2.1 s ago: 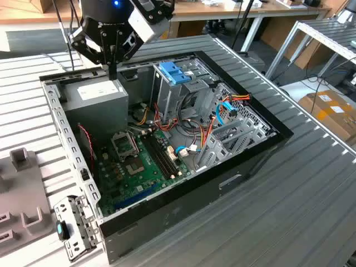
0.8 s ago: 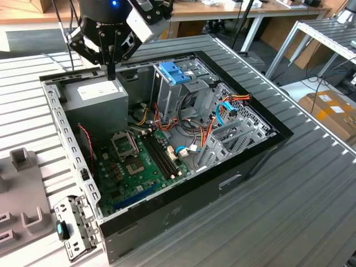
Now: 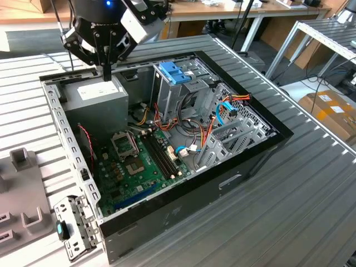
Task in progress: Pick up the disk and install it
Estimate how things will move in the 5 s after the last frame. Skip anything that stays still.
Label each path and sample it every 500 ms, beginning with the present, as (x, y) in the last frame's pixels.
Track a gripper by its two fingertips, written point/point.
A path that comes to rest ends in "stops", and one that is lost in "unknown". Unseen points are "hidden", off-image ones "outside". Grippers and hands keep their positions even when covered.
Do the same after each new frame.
gripper: (106, 80)/(106, 80) (103, 81)/(102, 81) (98, 82)/(98, 82) (96, 82)/(95, 82) (94, 82)/(93, 82) (92, 83)/(91, 83) (88, 83)/(88, 84) (84, 84)/(84, 84) (82, 85)/(81, 85) (78, 86)/(77, 86) (72, 87)/(72, 87)

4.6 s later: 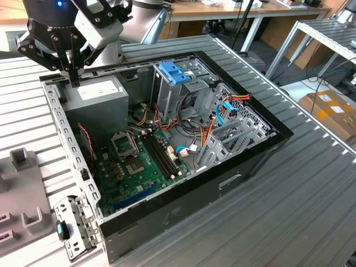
gripper: (76, 86)/(76, 86) (71, 87)/(70, 87) (65, 88)/(65, 88) (61, 89)/(60, 89) (57, 90)/(56, 90) (52, 91)/(51, 91) (47, 92)/(46, 92) (46, 92)/(45, 92) (45, 92)/(44, 92) (39, 93)/(39, 93) (34, 93)/(34, 93)

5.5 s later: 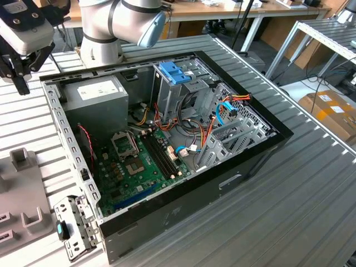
gripper: (24, 94)/(24, 94) (14, 96)/(13, 96) (4, 97)/(4, 98) outside outside outside outside outside outside outside outside

